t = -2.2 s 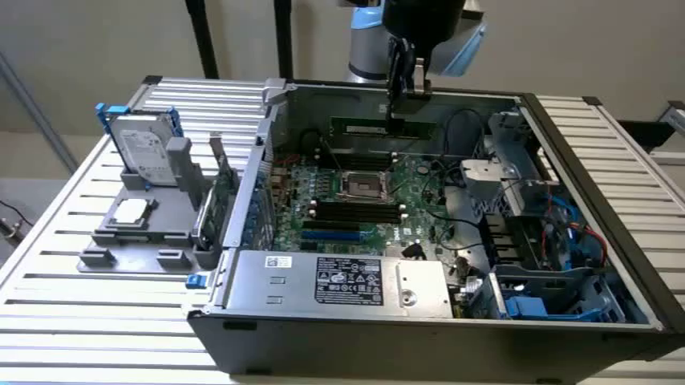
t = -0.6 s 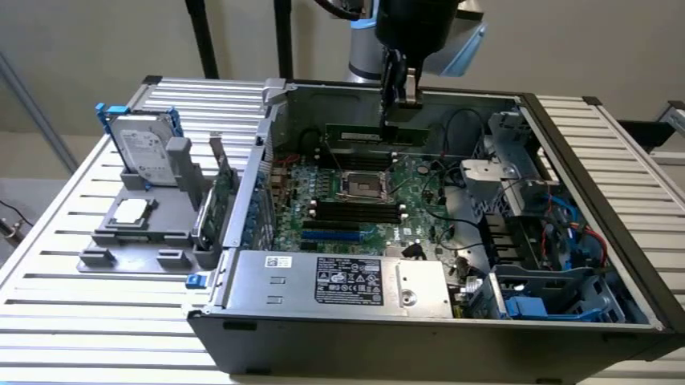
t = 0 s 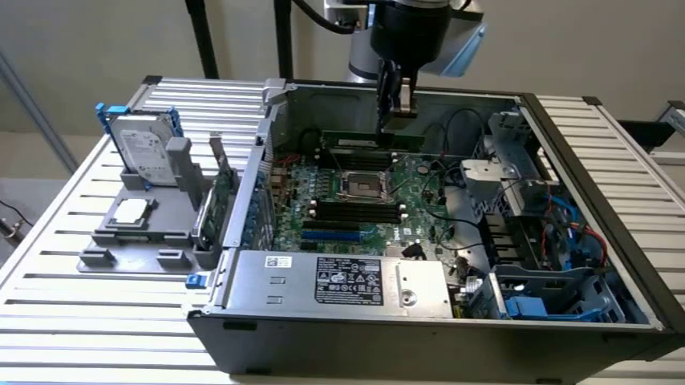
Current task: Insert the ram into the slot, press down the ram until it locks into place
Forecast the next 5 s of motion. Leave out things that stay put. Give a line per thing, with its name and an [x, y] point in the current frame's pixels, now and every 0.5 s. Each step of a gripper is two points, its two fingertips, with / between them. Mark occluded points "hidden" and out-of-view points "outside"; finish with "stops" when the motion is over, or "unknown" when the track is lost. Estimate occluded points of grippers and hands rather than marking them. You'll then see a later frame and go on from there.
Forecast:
green RAM stick: [372, 141] [371, 145] [369, 151] [367, 157] [365, 163] [365, 169] [365, 174] [364, 179] [363, 184] [363, 189] [362, 195]
black robot gripper: [384, 147]/[385, 142] [382, 151]/[383, 147] [380, 156]/[381, 152] [378, 163]/[379, 158] [376, 168]/[377, 164] [375, 173]/[376, 169] [374, 179]/[376, 174] [374, 184]/[375, 179] [373, 189]/[374, 184] [372, 194]/[373, 189] [371, 198]/[372, 194]

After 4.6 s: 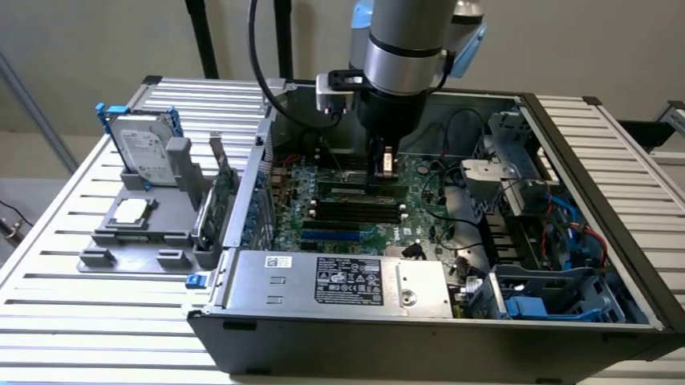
green RAM stick: [363, 190] [362, 196] [360, 200] [360, 204] stops
black robot gripper: [371, 195]/[372, 190] [370, 199]/[371, 195] [370, 203]/[371, 199] [369, 206]/[370, 202] stops

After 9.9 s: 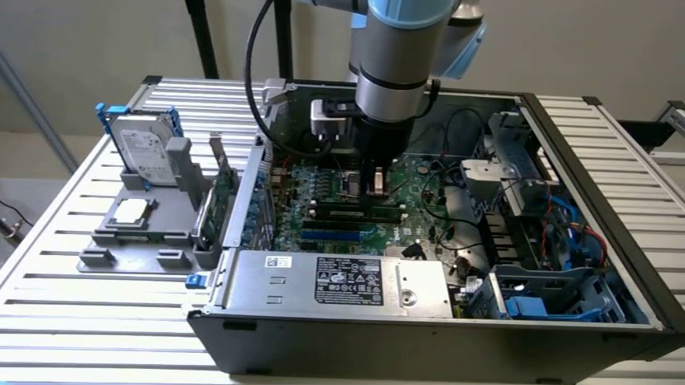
black robot gripper: [365, 212]/[366, 200] [364, 210]/[365, 200] [364, 207]/[365, 200] [363, 205]/[364, 200] [363, 205]/[364, 201] [362, 206]/[363, 202] [362, 207]/[363, 204] [362, 209]/[363, 205] [364, 205]/[365, 201] [366, 201]/[367, 197] [368, 198]/[369, 194]

